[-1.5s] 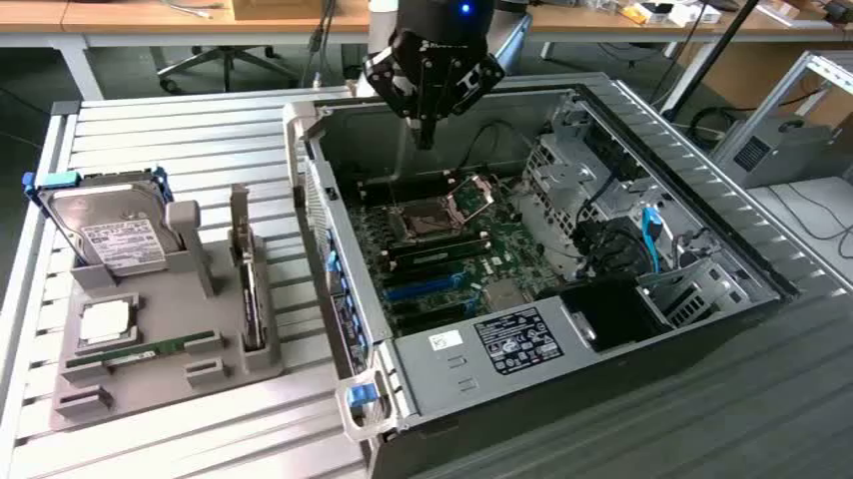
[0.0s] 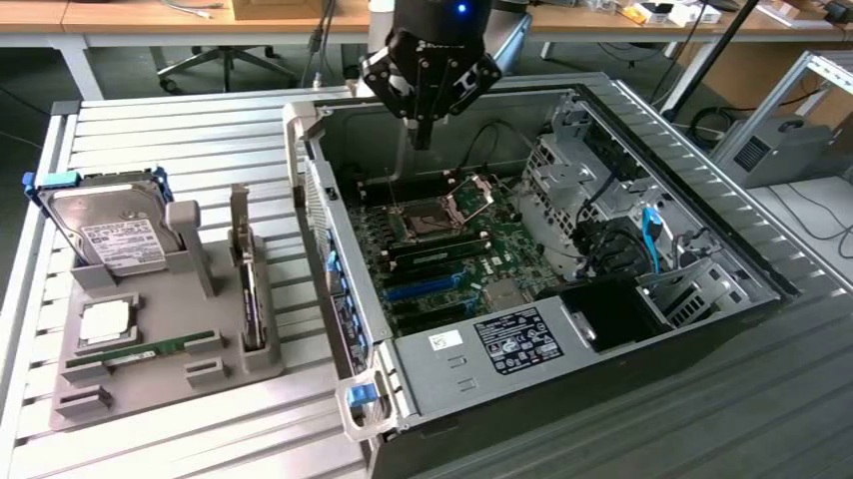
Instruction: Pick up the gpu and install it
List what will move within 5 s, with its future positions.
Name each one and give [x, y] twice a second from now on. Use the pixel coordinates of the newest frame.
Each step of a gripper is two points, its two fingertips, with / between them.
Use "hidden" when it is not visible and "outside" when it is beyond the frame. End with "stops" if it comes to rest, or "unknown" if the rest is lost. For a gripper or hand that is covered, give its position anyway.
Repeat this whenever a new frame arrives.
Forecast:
gripper: [421, 137]/[420, 137] [416, 137]/[415, 137] [406, 138]/[405, 138] [398, 139]/[398, 139] [391, 140]/[391, 140] [381, 141]/[381, 141] [372, 143]/[372, 143] [361, 144]/[361, 144] [347, 146]/[347, 146] [334, 147]/[333, 147] [317, 149]/[316, 149]

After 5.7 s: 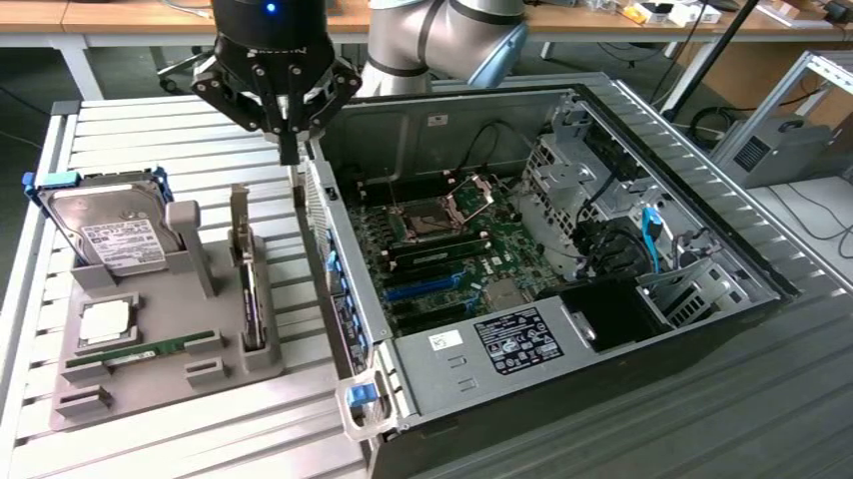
gripper: [292, 153]/[291, 153] [274, 155]/[273, 155] [257, 157]/[256, 157] [245, 158]/[245, 158] stops

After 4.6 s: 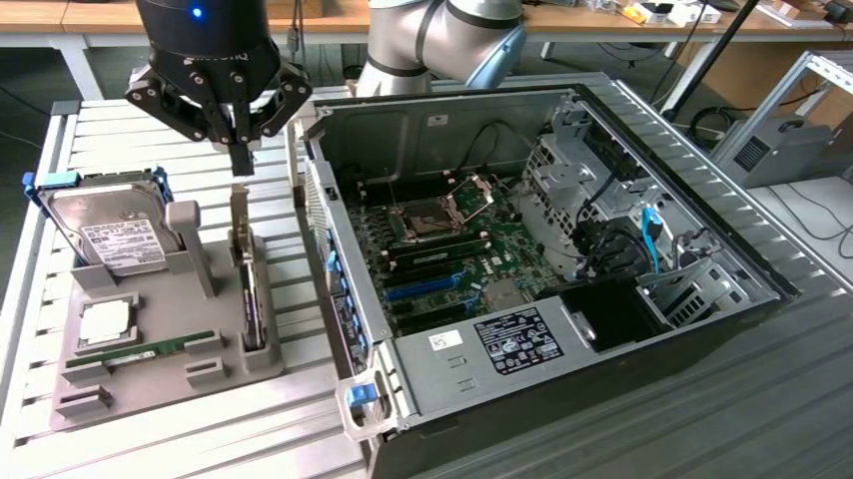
gripper: [243, 164]/[243, 164] [244, 165]/[243, 165] [244, 165]/[243, 165] [244, 165]/[243, 165] [244, 167]/[243, 167] [244, 167]/[243, 167] [244, 169]/[244, 169] [244, 170]/[244, 170] [243, 170]/[242, 170] [236, 171]/[236, 171] [225, 173]/[225, 173]

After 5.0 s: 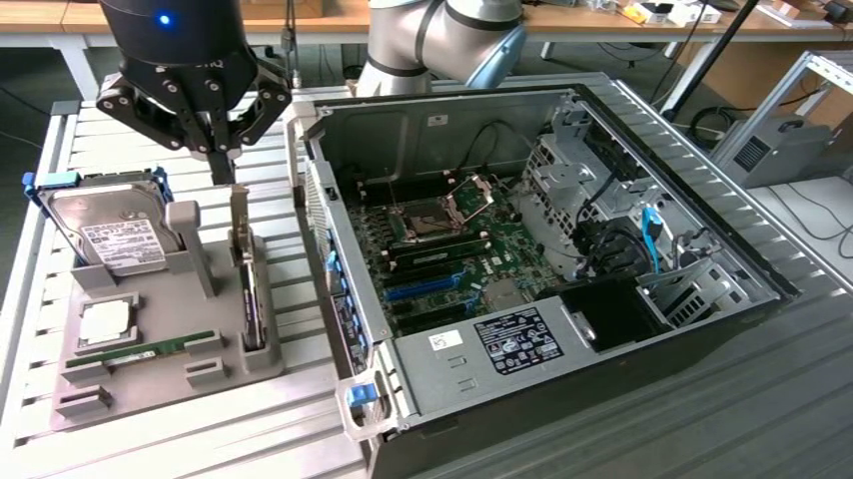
gripper: [225, 173]/[225, 173] [224, 173]/[223, 173] [224, 173]/[223, 173] [225, 173]/[223, 173] [240, 171]/[207, 174] [244, 170]/[203, 174] [244, 174]/[203, 178] [245, 178]/[204, 182] [246, 183]/[205, 187] stops

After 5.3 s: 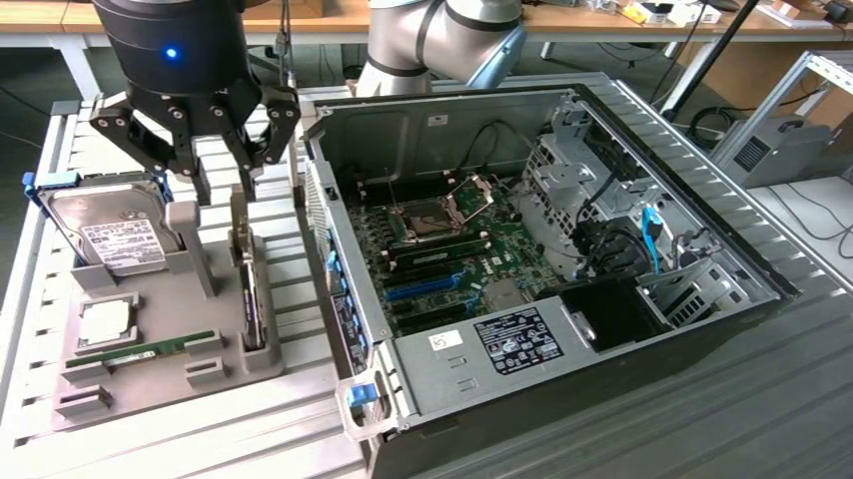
gripper: [248, 189]/[207, 194] [249, 195]/[209, 199] [251, 203]/[212, 207] [253, 212]/[215, 216] [254, 217]/[217, 222] [254, 219]/[217, 224] [255, 221]/[218, 225] [256, 226]/[219, 231] [258, 233]/[222, 238] stops

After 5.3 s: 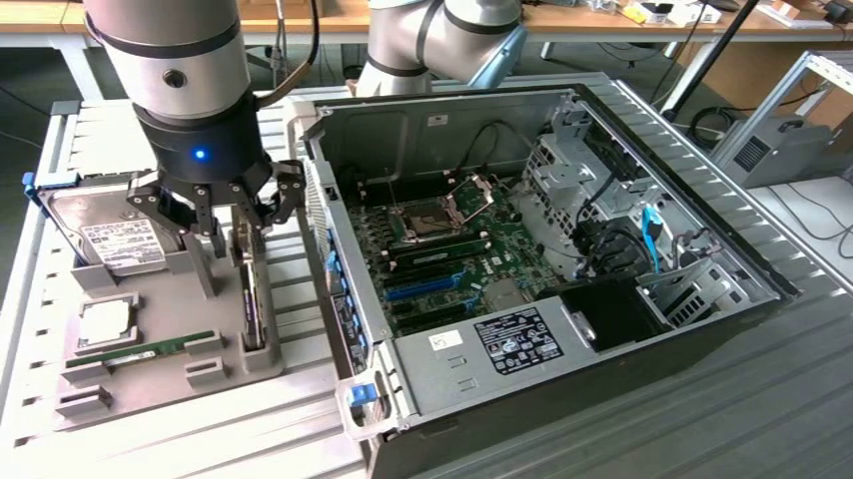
gripper: [259, 241]/[224, 245] [260, 247]/[224, 252] [261, 251]/[225, 256] [262, 257]/[227, 262] [264, 265]/[230, 270] [265, 269]/[232, 274] [266, 273]/[233, 278] [267, 276]/[234, 281] stops

